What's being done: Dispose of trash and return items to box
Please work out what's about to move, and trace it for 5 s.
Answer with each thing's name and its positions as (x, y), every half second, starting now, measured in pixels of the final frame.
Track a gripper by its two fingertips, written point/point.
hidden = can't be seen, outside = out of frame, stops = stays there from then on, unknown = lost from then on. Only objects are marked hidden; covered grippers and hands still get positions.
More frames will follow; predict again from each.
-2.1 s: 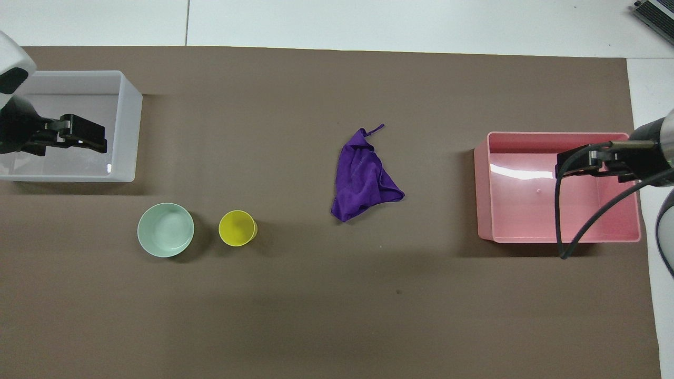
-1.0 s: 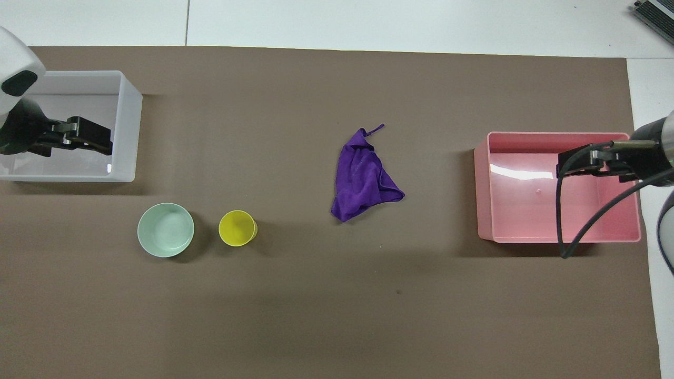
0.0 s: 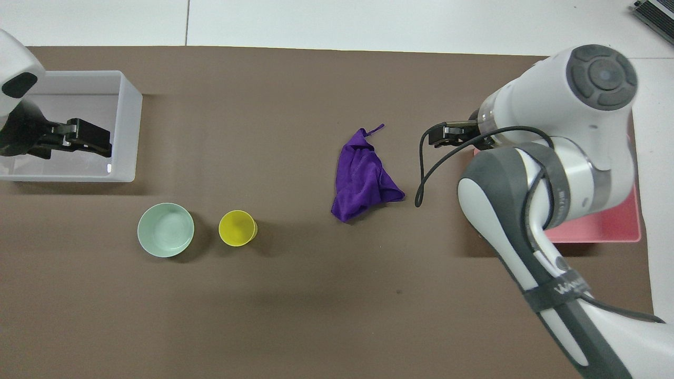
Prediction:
pale green bowl: (165, 230) (165, 230) (165, 230) (165, 233) (146, 231) (94, 192) (54, 134) (58, 114) (75, 127) stops
purple cloth: (364, 180) (364, 180) (364, 180) (364, 180) (368, 178) (402, 169) (466, 167) (510, 179) (544, 185) (544, 186) (537, 193)
robot's left gripper: (108, 151)/(51, 153) (141, 194)/(93, 195) (161, 228)/(121, 228) (155, 241)/(134, 241) (130, 233)/(129, 233) (66, 201)/(65, 201) (21, 124)/(20, 125) (48, 133)/(47, 133) (55, 120)/(34, 125) (81, 129)/(33, 133) (164, 199)/(119, 194)
robot's right gripper: (480, 144)/(436, 144) (431, 163)/(392, 165) (395, 174)/(358, 175) (388, 176)/(353, 176) (374, 180)/(359, 179) (403, 166)/(399, 165) (487, 164)/(482, 163) (550, 184)/(545, 181) (571, 188)/(568, 185) (566, 185)/(562, 181) (589, 192)/(564, 170)

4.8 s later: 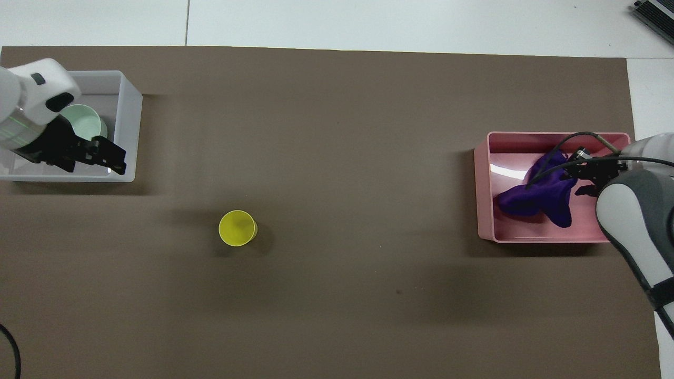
yellow cup: (238, 228) (238, 228) (238, 228) (223, 219) (160, 190) (69, 152) (27, 131) (36, 132) (54, 136) (67, 136) (69, 136)
robot's left gripper: (127, 173)/(79, 171) (216, 223)/(177, 219) (237, 231)/(210, 230) (219, 225)/(218, 226) (89, 173)/(88, 173) (5, 144)/(4, 145) (12, 132)/(11, 132) (17, 136)/(16, 136) (38, 138)/(37, 138) (55, 129)/(38, 132) (57, 115)/(5, 109)
robot's right gripper: (579, 190)/(563, 176) (608, 181)/(571, 154) (605, 166)/(555, 148) (603, 176)/(546, 165) (608, 190)/(550, 180) stops

